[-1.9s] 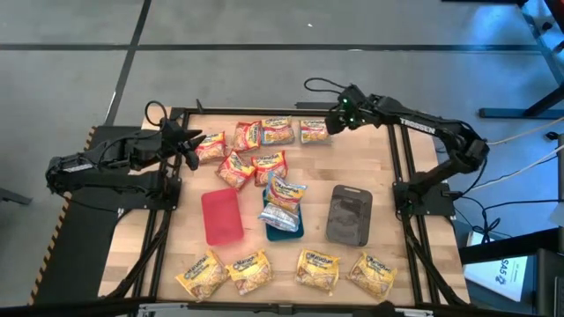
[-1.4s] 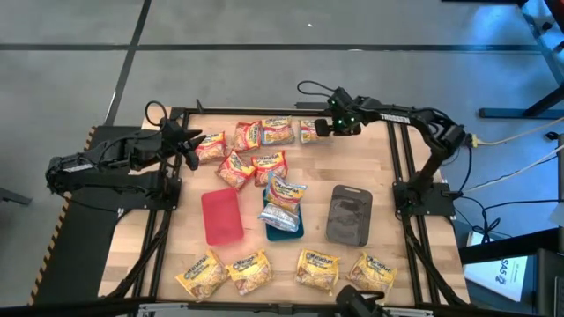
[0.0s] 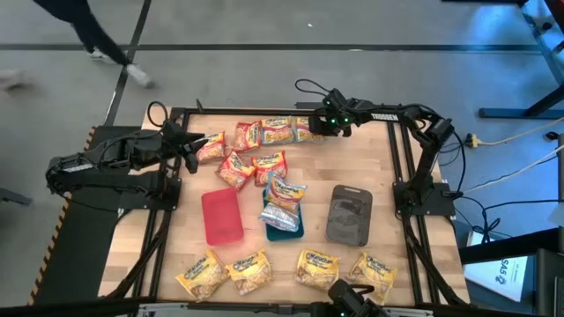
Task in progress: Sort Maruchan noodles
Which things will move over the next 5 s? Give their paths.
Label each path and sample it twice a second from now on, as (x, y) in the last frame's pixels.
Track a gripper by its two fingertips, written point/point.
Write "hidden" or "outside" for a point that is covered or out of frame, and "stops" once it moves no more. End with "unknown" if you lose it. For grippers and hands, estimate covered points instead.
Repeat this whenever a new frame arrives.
robot's right gripper: (315, 134)/(320, 135) (314, 135)/(322, 136) (314, 135)/(322, 136) (313, 135)/(321, 136) (314, 135)/(321, 136) (317, 136)/(319, 136) (320, 130)/(321, 131) (323, 127)/(323, 127) (323, 128)/(323, 128) (323, 115)/(323, 115) (309, 126)/(309, 126)

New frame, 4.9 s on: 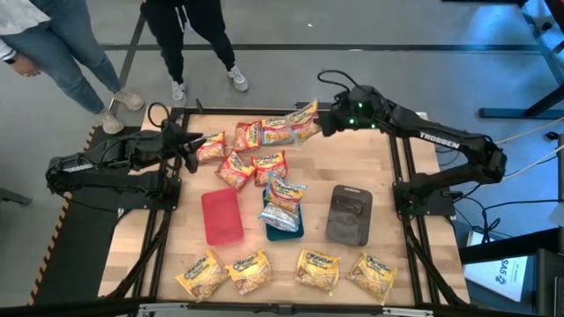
blue Maruchan noodle packet: (304, 122) (290, 146) (282, 181) (277, 190) (273, 197) (276, 204) (279, 211) stops
blue Maruchan noodle packet: (279, 217) (279, 217) (279, 217) (279, 217) (279, 219) (280, 223) (278, 228) stops
robot's right gripper: (314, 121)/(314, 121) (300, 149)/(300, 149) (291, 183)/(291, 183) (285, 193)/(285, 193) (282, 198)/(282, 198) (288, 206)/(288, 206) (292, 219)/(292, 218) (296, 228)/(298, 221) (296, 226)/(299, 215) (289, 213)/(292, 202) (289, 202)/(291, 192)

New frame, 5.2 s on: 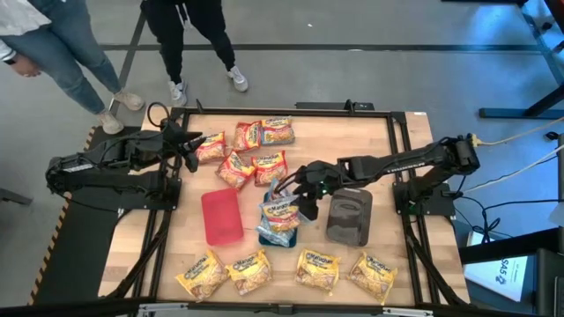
robot's right gripper: (290, 204)/(293, 194) (291, 206)/(294, 197) (292, 201)/(292, 200) (283, 197)/(283, 197) (286, 206)/(286, 206) (288, 216)/(289, 214) (287, 218)/(289, 209) (286, 204)/(289, 195) (280, 151)/(286, 144) (293, 111)/(298, 108) (294, 113)/(301, 111)

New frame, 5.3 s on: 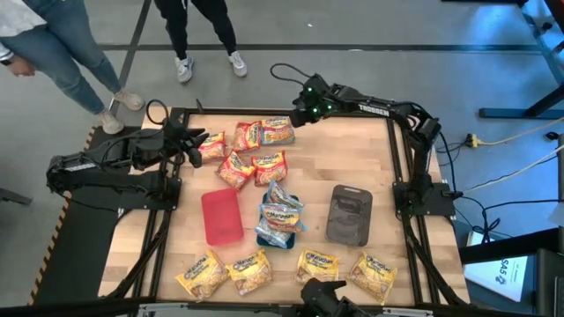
blue Maruchan noodle packet: (278, 130) (278, 130) (278, 130) (276, 130) (274, 129) (270, 129) (265, 139) (264, 159) (266, 182) (268, 199) (269, 214)
robot's right gripper: (292, 124)/(299, 122) (290, 135)/(297, 135) (287, 138)/(295, 139) (287, 140)/(291, 140) (287, 139)/(287, 139) (279, 131)/(279, 131) (271, 136)/(271, 136) (269, 150)/(269, 150) (269, 184)/(269, 184) (275, 207)/(275, 207) (280, 229)/(280, 229)

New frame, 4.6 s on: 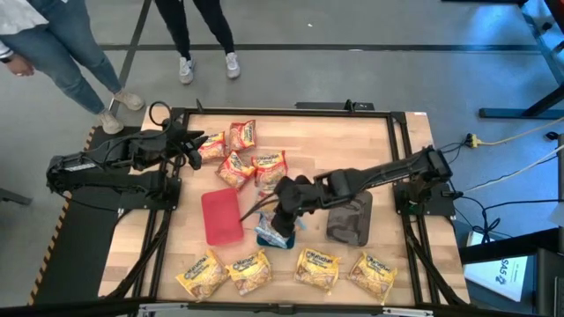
blue Maruchan noodle packet: (268, 202) (269, 217) (270, 225) (268, 228) (272, 230) stops
robot's right gripper: (276, 211)/(276, 211) (281, 232)/(281, 232) (284, 231)/(284, 231) (292, 238)/(292, 238) (293, 246)/(293, 246) (291, 249)/(292, 248) (296, 263)/(303, 255) (328, 246)/(333, 236) (319, 159)/(327, 149) (369, 85)/(381, 80) (357, 123)/(367, 119)

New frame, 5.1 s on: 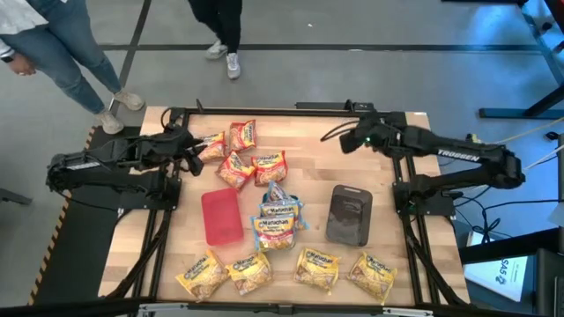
robot's left gripper: (205, 142)/(208, 146) (212, 129)/(216, 132) (202, 120)/(206, 122) (199, 134)/(206, 135) (197, 148)/(204, 147) (188, 152)/(196, 151) (199, 153)/(205, 151) (199, 150)/(205, 148) (198, 150)/(205, 148) (200, 151)/(203, 150) (199, 152)/(199, 152)
robot's right gripper: (350, 129)/(359, 125) (338, 131)/(345, 128) (334, 136)/(341, 132) (334, 138)/(340, 133) (332, 140)/(339, 136) (331, 143)/(337, 137) (330, 146)/(336, 140) (330, 147)/(335, 141) stops

